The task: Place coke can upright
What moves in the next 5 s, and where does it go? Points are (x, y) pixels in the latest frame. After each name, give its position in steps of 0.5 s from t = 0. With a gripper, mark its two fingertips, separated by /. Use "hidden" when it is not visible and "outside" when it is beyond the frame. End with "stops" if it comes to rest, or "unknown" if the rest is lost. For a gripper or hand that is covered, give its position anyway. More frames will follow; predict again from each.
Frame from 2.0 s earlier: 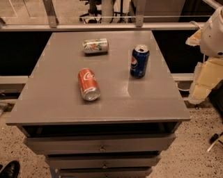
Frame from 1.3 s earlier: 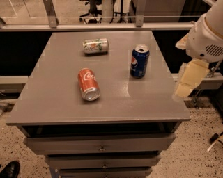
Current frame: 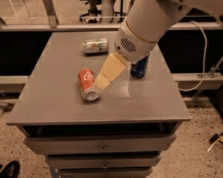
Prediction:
red coke can: (89, 84) (89, 84) (89, 84) (89, 84) (89, 84) (89, 84) (89, 84) (89, 84) (90, 82) (93, 78) (91, 66)
robot gripper: (96, 91)/(118, 46) (85, 92)/(111, 49) (68, 92)/(103, 51) (61, 92)/(105, 58) (62, 91)/(106, 63) (63, 89)/(107, 66) (61, 87)/(107, 67) (67, 87)/(106, 70) (73, 84)/(104, 69) (79, 79)/(102, 67) (76, 67)/(98, 56)

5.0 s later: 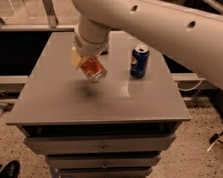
red coke can: (91, 66) (89, 60) (85, 56) (84, 57) (84, 57) (85, 58) (85, 60) (86, 63) (89, 68) (91, 73) (94, 78)
robot gripper: (76, 67)/(98, 56) (73, 57)/(90, 48) (68, 52)/(82, 42) (68, 51)/(81, 41) (68, 51)/(81, 41) (69, 51)/(82, 42) (70, 55)/(84, 43) (72, 59)/(86, 46) (76, 66)/(89, 52) (79, 72)/(92, 57) (83, 76)/(97, 62)

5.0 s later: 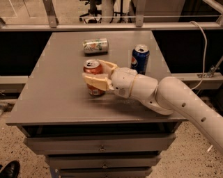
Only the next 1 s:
robot gripper: (83, 76)/(97, 62) (85, 83)/(103, 63) (89, 94)/(113, 59)

